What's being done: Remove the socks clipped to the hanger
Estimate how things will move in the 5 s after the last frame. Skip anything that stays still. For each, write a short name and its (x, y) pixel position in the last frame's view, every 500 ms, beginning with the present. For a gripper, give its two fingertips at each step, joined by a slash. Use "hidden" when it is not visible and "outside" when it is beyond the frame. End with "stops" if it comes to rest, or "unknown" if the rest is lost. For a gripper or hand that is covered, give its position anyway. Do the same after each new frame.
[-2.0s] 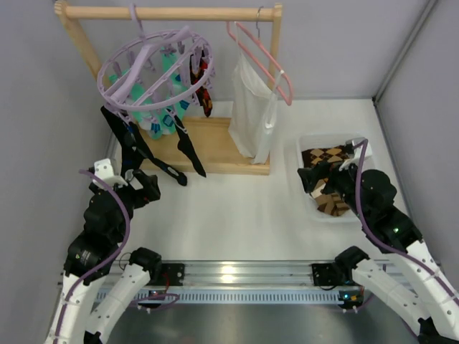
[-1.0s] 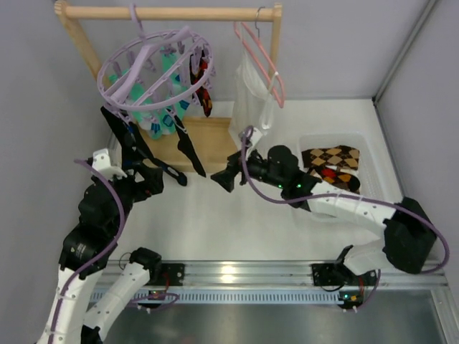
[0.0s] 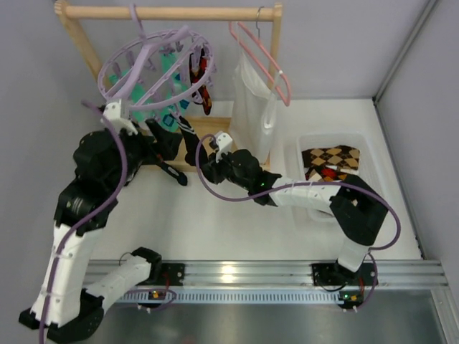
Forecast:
black sock with white stripes: (194, 145) (194, 149) (192, 152) (192, 153) (196, 174) (262, 177) (324, 178) (349, 180) stops
robot's left gripper: (154, 138)/(180, 135) (168, 126)/(199, 122) (158, 116)/(188, 110) (155, 113)/(178, 108) (165, 111)/(172, 110) (163, 118)/(192, 114) (139, 147)/(171, 143) (116, 164)/(147, 153) (81, 186)/(104, 163) (90, 181)/(116, 160) (95, 179)/(122, 161)
robot's right gripper: (202, 166)/(203, 165) (202, 172)/(203, 171) (201, 176)/(201, 176) (200, 177)/(201, 177) (206, 182)/(206, 182) (262, 176)/(262, 176) (341, 157)/(342, 158) (318, 150)/(343, 152) (209, 181)/(226, 165) (153, 172)/(166, 155) (162, 169)/(162, 169)

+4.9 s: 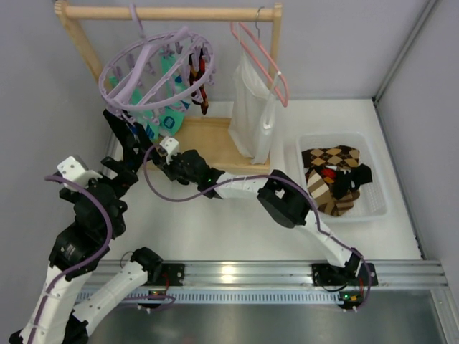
black sock with blue marks: (153, 153) (178, 163) (192, 163) (191, 163) (184, 164) (181, 166) (187, 181) (252, 189) (319, 173) (328, 176) (328, 172)
black sock with blue marks: (127, 145) (129, 146) (137, 150) (138, 151) (136, 150) (135, 149) (136, 150) (140, 152) stops
teal patterned sock: (172, 97) (170, 97) (167, 94) (163, 94) (163, 94) (160, 95) (159, 95) (155, 96) (162, 98) (166, 99) (167, 100)
teal patterned sock: (139, 108) (136, 110) (134, 111) (127, 111) (124, 111) (123, 112) (124, 112) (125, 117) (128, 114) (133, 113) (134, 113)
red and black argyle sock: (199, 81) (197, 77) (189, 77) (183, 77) (183, 77) (183, 77) (182, 77) (177, 79) (182, 81) (191, 80) (189, 80)
robot's left gripper: (95, 180)/(121, 161) (122, 161)/(151, 150) (134, 131)/(164, 122) (143, 121)/(173, 112) (141, 119)/(167, 113) (149, 119)/(165, 115) (156, 116)/(164, 115) (167, 120)/(198, 116) (149, 149)/(179, 146) (109, 168)/(140, 157) (102, 176)/(130, 159)
robot's right gripper: (157, 167)/(158, 166) (191, 177)/(191, 176) (210, 178)/(211, 177) (204, 185)/(204, 184) (194, 187)/(195, 187) (193, 189)/(194, 189) (204, 198)/(204, 198) (263, 179)/(263, 179) (348, 152)/(349, 152) (318, 142)/(347, 145) (212, 188)/(228, 171)

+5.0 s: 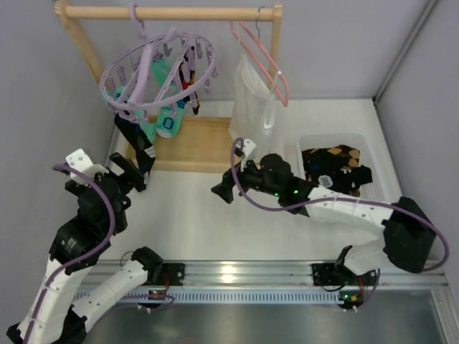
black sock with blue marks: (140, 149) (140, 149) (140, 148) (139, 148) (140, 148) (164, 144) (187, 145) (205, 146) (217, 146) (223, 146) (225, 145)
teal patterned sock: (167, 100) (167, 100) (167, 100) (167, 100) (167, 100) (167, 100) (159, 100) (153, 103) (145, 112) (141, 116) (141, 116)
teal patterned sock: (134, 113) (134, 113) (134, 113) (134, 113) (134, 114) (130, 119) (129, 127) (133, 133) (139, 138) (145, 139) (148, 138)
red and black argyle sock: (189, 80) (188, 79) (188, 79) (189, 79) (190, 78) (186, 80) (176, 79) (166, 78) (152, 82) (148, 84) (145, 84)
robot's left gripper: (102, 176)/(130, 159) (137, 169)/(162, 157) (138, 177)/(160, 165) (135, 169)/(155, 159) (149, 159)/(150, 159) (185, 160)/(185, 160) (208, 158)/(208, 158) (216, 162)/(217, 162) (236, 155)/(236, 155) stops
robot's right gripper: (212, 188)/(228, 171) (218, 187)/(236, 168) (254, 196)/(270, 173) (252, 204)/(265, 180) (248, 207)/(261, 183) (261, 187)/(280, 170) (265, 135)/(290, 120) (217, 146)/(241, 127) (197, 123)/(222, 103) (174, 129)/(195, 109) (175, 117)/(193, 99)

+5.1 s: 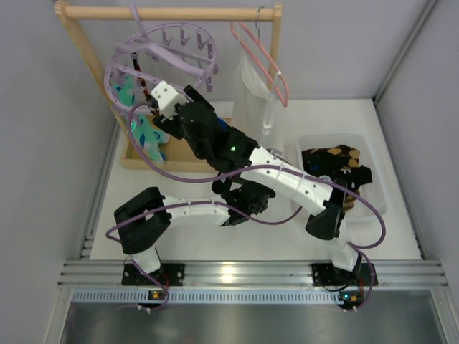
black sock with blue marks: (225, 145) (225, 145) (225, 145) (225, 153) (231, 171) (244, 185) (280, 186) (341, 163) (353, 166) stops
robot's left gripper: (235, 157)/(235, 157) (236, 158)/(236, 158) (235, 158)/(235, 158) (234, 167)/(234, 167) (239, 175)/(239, 175) (246, 186)/(247, 186) (287, 192)/(287, 192) (353, 162)/(353, 162) (325, 151)/(346, 163) (246, 142)/(275, 148) (160, 174)/(187, 165)
robot's right gripper: (174, 116)/(192, 98) (179, 106)/(195, 93) (184, 94)/(190, 90) (183, 95)/(188, 92) (186, 112)/(203, 99) (217, 128)/(245, 110) (313, 153)/(344, 148) (372, 155)/(402, 160) (370, 155)/(401, 161) (331, 156)/(365, 158) (271, 171)/(300, 164)

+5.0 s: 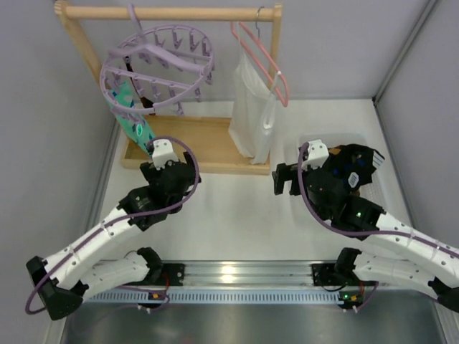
teal patterned sock: (141, 123) (140, 123) (137, 125) (134, 130) (134, 135) (139, 140) (141, 142) stops
teal patterned sock: (143, 133) (144, 133) (152, 133) (178, 131) (199, 140) (212, 145) (218, 148) (219, 148) (220, 149) (221, 160) (239, 183)
red and black argyle sock: (139, 87) (139, 87) (139, 88) (138, 93) (133, 102) (130, 117) (131, 125) (129, 125) (131, 122) (127, 125) (140, 125)
robot's left gripper: (163, 173)/(191, 166) (154, 165)/(177, 155) (166, 148)/(166, 148) (210, 152)/(210, 152) (221, 164)/(221, 164) (231, 157)/(231, 157) (236, 156)/(236, 156) (238, 157)/(238, 157) (239, 158)/(239, 158) (237, 175)/(237, 175) (239, 187)/(239, 187)
robot's right gripper: (274, 171)/(302, 165) (247, 179)/(270, 165) (247, 184)/(268, 167) (258, 167)/(280, 151) (226, 113)/(255, 97) (196, 125)/(220, 106) (191, 115)/(213, 96) (190, 110)/(211, 94) (200, 104)/(205, 100) (197, 105)/(202, 102) (210, 123)/(235, 109)

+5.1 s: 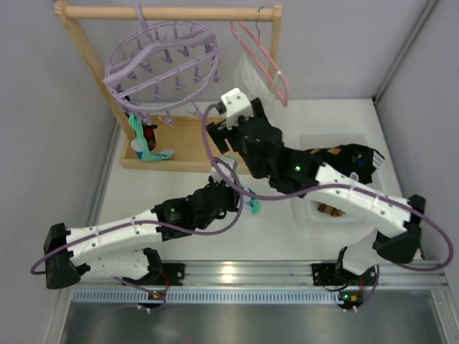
teal patterned sock: (143, 142) (139, 141) (135, 139) (134, 138) (134, 138) (134, 138) (134, 138) (134, 138) (133, 137) (129, 136) (125, 135)
teal patterned sock: (242, 186) (285, 192) (340, 161) (337, 166) (333, 169) stops
red and black argyle sock: (142, 125) (137, 120) (138, 116) (138, 113) (138, 109) (137, 108) (138, 107) (138, 108) (138, 108) (136, 107) (135, 105)
robot's left gripper: (242, 189)/(242, 189) (278, 201)/(278, 201) (341, 156)/(341, 156) (325, 182)/(325, 182) (323, 164)/(336, 174) (279, 160)/(302, 173) (188, 188)/(215, 189) (148, 179)/(170, 167) (140, 160)/(160, 147) (147, 152)/(147, 152) (166, 152)/(166, 152)
robot's right gripper: (219, 126)/(245, 111) (320, 139)/(356, 134) (375, 144)/(410, 150) (358, 149)/(394, 153) (348, 151)/(383, 155) (337, 151)/(372, 154) (280, 158)/(312, 151) (237, 175)/(264, 161) (246, 184)/(270, 168) (243, 187)/(266, 170) (249, 184)/(272, 167)

